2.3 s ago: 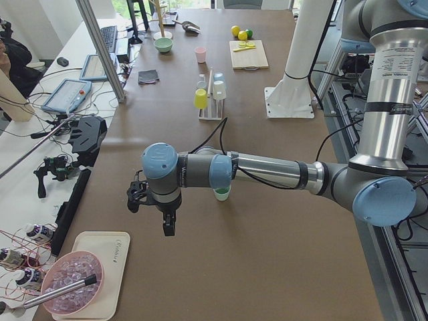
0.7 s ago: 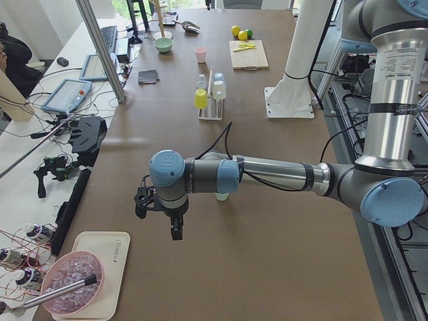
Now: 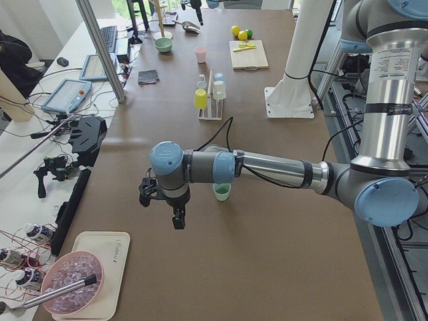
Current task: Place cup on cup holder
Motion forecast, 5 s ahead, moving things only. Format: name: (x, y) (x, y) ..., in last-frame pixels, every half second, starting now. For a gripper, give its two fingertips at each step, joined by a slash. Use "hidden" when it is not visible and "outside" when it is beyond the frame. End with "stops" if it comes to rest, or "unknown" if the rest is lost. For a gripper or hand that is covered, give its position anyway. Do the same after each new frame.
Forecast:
robot's left gripper: (182, 225)/(184, 201) (175, 202)/(179, 182) (168, 189)/(176, 171) (172, 185)/(181, 169) (183, 188)/(191, 172) (192, 188)/(200, 172) (201, 191)/(208, 175) (208, 196)/(217, 180) (210, 198)/(219, 182) stops
robot's right gripper: (203, 27)/(201, 21) (194, 32)/(193, 26) (186, 36)/(187, 30) (182, 38)/(187, 33) (177, 44)/(180, 38) (179, 51)/(177, 45) (187, 55)/(181, 48) (195, 59)/(185, 55) (204, 63)/(194, 60) (208, 64)/(197, 61) (208, 63)/(197, 61)

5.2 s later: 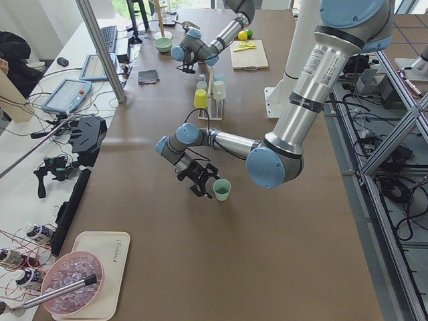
green cup: (222, 190) (222, 190) (222, 190) (222, 190) (222, 190) (222, 191) (221, 191) (218, 187) (214, 182) (204, 167) (195, 150)
pink cup: (201, 55) (201, 55) (201, 55) (201, 55) (201, 55) (201, 55) (200, 52) (195, 42) (190, 32) stops
robot's left gripper: (212, 198)/(221, 183) (213, 199)/(222, 184) (213, 200)/(222, 184) (214, 199)/(224, 184) (216, 200)/(225, 185) (215, 201)/(225, 187) (218, 200)/(225, 190) (218, 199)/(226, 188) (211, 192)/(219, 181) (196, 177)/(206, 166) (189, 159)/(198, 149)
robot's right gripper: (208, 62)/(197, 60) (208, 60)/(197, 59) (208, 59)/(197, 58) (208, 58)/(197, 56) (208, 58)/(197, 56) (208, 58)/(198, 57) (206, 57)/(198, 56) (201, 48)/(193, 47) (196, 35)/(188, 34) (196, 28)/(189, 26) (197, 32)/(192, 30)

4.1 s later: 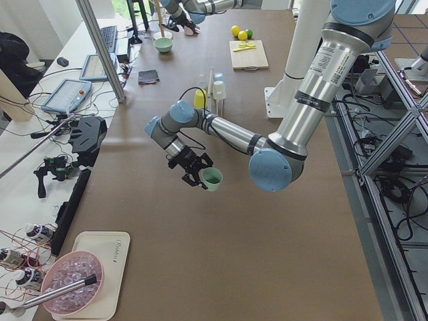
green cup: (211, 179) (202, 162) (192, 146) (185, 129) (184, 112) (184, 95) (187, 82) (201, 80) (216, 79) (221, 77) (221, 76)
pink cup: (190, 29) (191, 30) (191, 30) (191, 31) (186, 34) (182, 37) (179, 40) (180, 42) (182, 45) (188, 54) (195, 65)
robot's left gripper: (207, 189)/(216, 178) (195, 172)/(204, 162) (186, 155)/(196, 146) (171, 136)/(180, 127) (164, 113)/(172, 103) (169, 92)/(177, 83) (184, 87)/(192, 78) (203, 81)/(211, 74) (213, 81)/(221, 74) (217, 82)/(224, 75) (216, 78)/(224, 72)
robot's right gripper: (195, 33)/(187, 31) (196, 29)/(190, 26) (197, 33)/(192, 31) (193, 36)/(189, 35) (191, 37)/(187, 36) (185, 43)/(180, 41) (178, 45)/(170, 41) (176, 42)/(167, 37) (179, 46)/(172, 42) (190, 54)/(184, 52) (193, 68)/(187, 65)

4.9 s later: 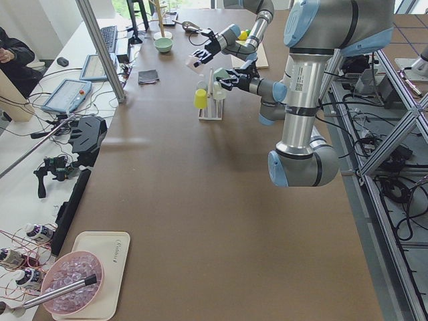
green cup: (221, 76) (221, 76) (221, 76) (220, 78) (219, 78) (218, 79) (217, 80) (217, 82) (217, 85) (218, 89) (218, 95)
pink cup: (195, 64) (195, 70) (196, 75) (198, 75) (199, 75) (201, 76) stops
robot's left gripper: (216, 79)/(224, 72) (216, 77)/(224, 71) (216, 79)/(224, 73) (215, 81)/(223, 75) (215, 81)/(222, 76) (213, 82)/(220, 76) (212, 82)/(219, 77) (212, 84)/(219, 78) (212, 86)/(219, 81) (213, 90)/(220, 85) (212, 90)/(222, 82)
robot's right gripper: (193, 66)/(188, 63) (192, 76)/(186, 71) (197, 79)/(190, 75) (199, 78)/(192, 74) (200, 79)/(193, 74) (202, 79)/(195, 75) (205, 76)/(196, 71) (202, 74)/(193, 68) (191, 64)/(180, 59) (196, 62)/(184, 60) (189, 47)/(176, 45)

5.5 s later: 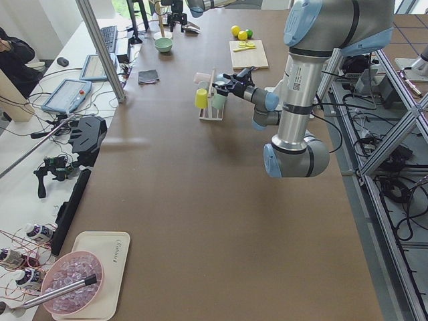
robot's left gripper: (212, 84)/(222, 75) (202, 75)/(213, 68) (184, 74)/(196, 69) (163, 81)/(174, 75) (148, 100)/(158, 95) (135, 129)/(147, 122) (133, 170)/(143, 158) (173, 211)/(172, 190) (210, 238)/(203, 215) (213, 242)/(207, 219) (208, 239)/(206, 216)
robot's right gripper: (182, 34)/(172, 33) (180, 24)/(178, 21) (195, 18)/(195, 12) (210, 13)/(208, 7) (212, 11)/(210, 5) (212, 11)/(209, 5) (211, 10)/(209, 4) (212, 10)/(210, 5) (209, 10)/(209, 4) stops

